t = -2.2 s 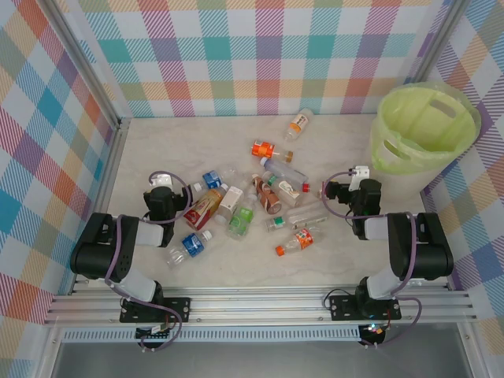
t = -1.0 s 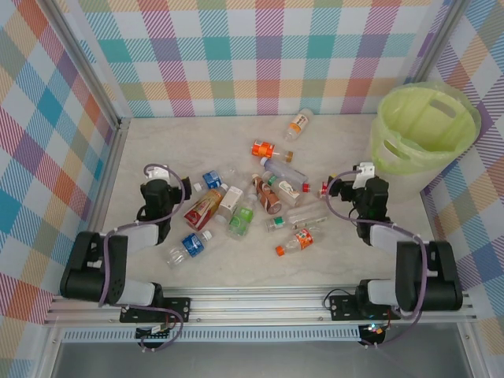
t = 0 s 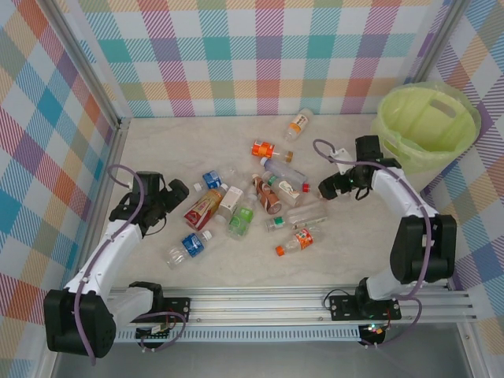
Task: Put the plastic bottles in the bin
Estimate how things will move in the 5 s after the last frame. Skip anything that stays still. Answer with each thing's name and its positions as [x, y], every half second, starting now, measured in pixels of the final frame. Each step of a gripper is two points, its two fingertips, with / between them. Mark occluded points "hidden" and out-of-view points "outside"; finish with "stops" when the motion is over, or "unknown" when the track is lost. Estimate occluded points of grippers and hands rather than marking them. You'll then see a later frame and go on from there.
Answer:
clear bottle with red cap and red label: [325, 190] [327, 186] [329, 182] [353, 166] [384, 145] [412, 127] hidden hidden hidden hidden hidden
clear bottle with blue label: [188, 248] [188, 248] [188, 248] [188, 248] [188, 248] [188, 248] [188, 248] [188, 248] [183, 245] [176, 240] [172, 226]
robot's left gripper: [160, 209]/[181, 190] [162, 215]/[182, 196] [159, 221]/[181, 203] [159, 220]/[181, 201] [164, 217]/[184, 198] [152, 230]/[175, 210] [151, 242]/[174, 220] [165, 260]/[174, 229] [181, 268]/[178, 239] [174, 253]/[171, 239] [154, 229]/[156, 214]
robot's right gripper: [324, 189]/[345, 177] [320, 196]/[333, 179] [320, 192]/[328, 181] [330, 138]/[343, 128] [405, 91]/[425, 93] [409, 105]/[440, 117] [371, 108]/[401, 111] [283, 164]/[301, 141] [281, 168]/[300, 147] [282, 168]/[302, 149] [278, 157]/[298, 148]

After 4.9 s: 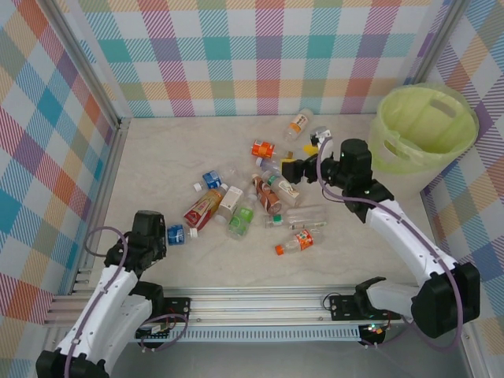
clear bottle with blue label: [170, 235] [184, 188] [220, 170] [237, 166] [254, 161] [326, 118] [399, 88] hidden hidden hidden hidden
robot's left gripper: [158, 244]/[158, 229] [168, 185]/[175, 173] [213, 160]/[221, 154] [232, 158]/[241, 154] [226, 156]/[244, 147] [199, 167]/[221, 155] [182, 193]/[204, 176] [178, 211]/[202, 198] [183, 211]/[209, 204] [188, 215]/[213, 213] [190, 218]/[210, 218]
robot's right gripper: [281, 161]/[302, 149] [252, 168]/[267, 162] [230, 185]/[242, 174] [228, 179]/[237, 171] [243, 174]/[254, 168] [308, 129]/[324, 125] [390, 94]/[412, 96] [407, 108]/[439, 117] [389, 111]/[419, 121] [308, 156]/[326, 147] [307, 151]/[327, 141]

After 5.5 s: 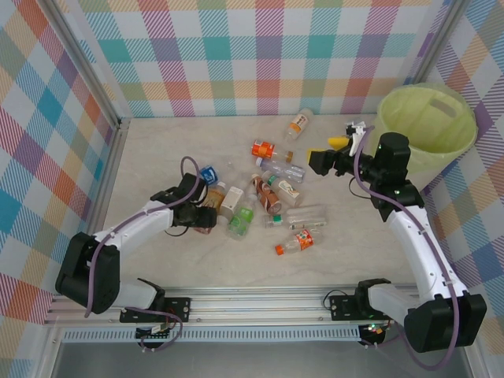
bottle with red and gold label: [209, 208] [205, 201] [239, 173] [252, 172] [268, 170] [290, 163] [340, 142] [409, 97] [418, 106] hidden hidden
clear bottle with blue label: [213, 173] [217, 179] [218, 181] hidden hidden hidden [220, 180] stops
robot's left gripper: [193, 218]/[210, 219] [189, 217]/[206, 216] [226, 190]/[238, 192] [252, 181]/[264, 185] [259, 180]/[272, 186] [243, 176]/[266, 184] [213, 178]/[241, 178] [210, 183]/[238, 182] [212, 183]/[240, 183] [212, 183]/[240, 183] [207, 184]/[235, 182]
robot's right gripper: [308, 151]/[327, 141] [303, 157]/[321, 153] [287, 156]/[299, 161] [268, 153]/[283, 157] [267, 156]/[279, 158] [283, 150]/[296, 152] [335, 128]/[353, 129] [405, 81]/[427, 85] [420, 90]/[443, 95] [424, 104]/[457, 111] [354, 115]/[386, 105]

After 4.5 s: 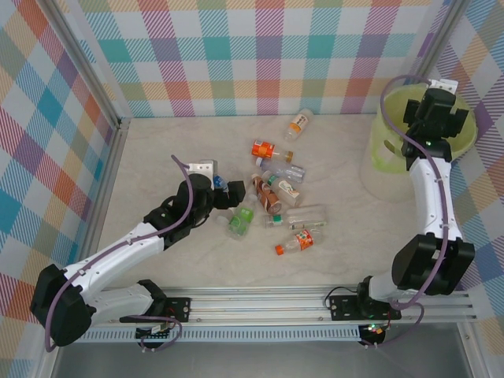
clear bottle with orange cap and orange label: [300, 241] [300, 241] [300, 241] [300, 241] [300, 241] [300, 241] [298, 229] [313, 186] [367, 135] [441, 113] [406, 135]
robot's left gripper: [212, 183]/[240, 183] [207, 184]/[235, 182] [198, 189]/[225, 184] [190, 191]/[217, 184] [188, 192]/[215, 185] [186, 193]/[213, 185] [181, 195]/[206, 185] stops
robot's right gripper: [424, 105]/[457, 111] [352, 116]/[384, 106] [301, 195]/[314, 170] [292, 248]/[294, 222] [298, 256]/[295, 233] [301, 256]/[298, 238] [293, 234]/[296, 219] [302, 178]/[314, 170] [389, 103]/[406, 105] [438, 102]/[451, 112] [441, 95]/[458, 115]

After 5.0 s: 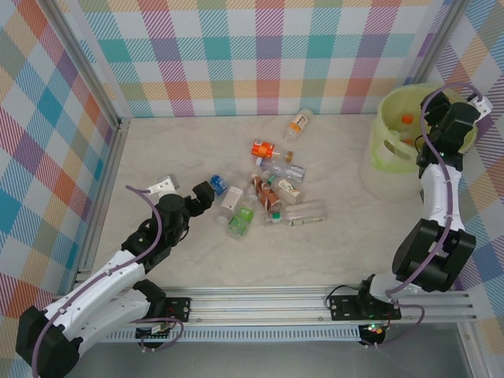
clear square bottle with green neck band: [297, 214] [297, 214] [297, 214] [297, 214] [297, 215] [296, 216] [297, 218] [298, 220] [296, 212] [311, 174] [350, 116]
robot's left gripper: [181, 195]/[205, 184] [181, 196]/[205, 185] [186, 193]/[210, 182] [188, 193]/[213, 182] [190, 192]/[214, 182] [186, 190]/[210, 179] [188, 191]/[212, 180] [188, 192]/[212, 181] [190, 193]/[214, 182] stops
robot's right gripper: [441, 95]/[458, 115] [428, 93]/[455, 110] [372, 120]/[403, 113] [320, 179]/[341, 155] [309, 222]/[316, 197] [305, 227]/[306, 203] [305, 229]/[306, 212] [308, 234]/[309, 218] [299, 223]/[304, 208] [296, 189]/[308, 180] [336, 124]/[350, 125]

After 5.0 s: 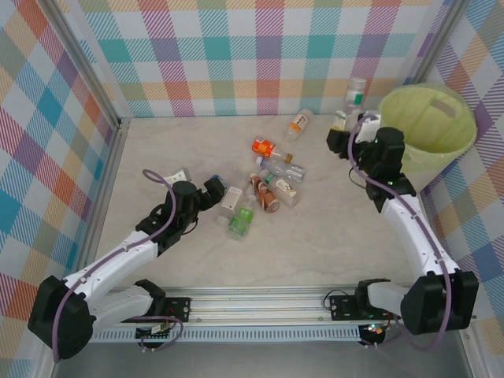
clear square bottle with green neck band: [347, 118] [389, 93] [430, 101] [406, 109] hidden hidden hidden hidden hidden hidden hidden
robot's left gripper: [193, 194]/[216, 182] [190, 193]/[212, 180] [190, 193]/[212, 180] [191, 194]/[213, 181] [191, 195]/[213, 181] [193, 197]/[216, 184] [190, 200]/[213, 187] [183, 200]/[206, 185] [180, 200]/[203, 185] [179, 203]/[202, 187] [180, 205]/[203, 190]
robot's right gripper: [331, 130]/[345, 129] [378, 94]/[387, 104] [414, 94]/[410, 109] [414, 90]/[400, 116] [416, 84]/[400, 111] [371, 68]/[378, 92] [305, 95]/[326, 107] [290, 111]/[312, 119] [289, 129]/[312, 132] [288, 135]/[306, 136] [288, 139]/[302, 138]

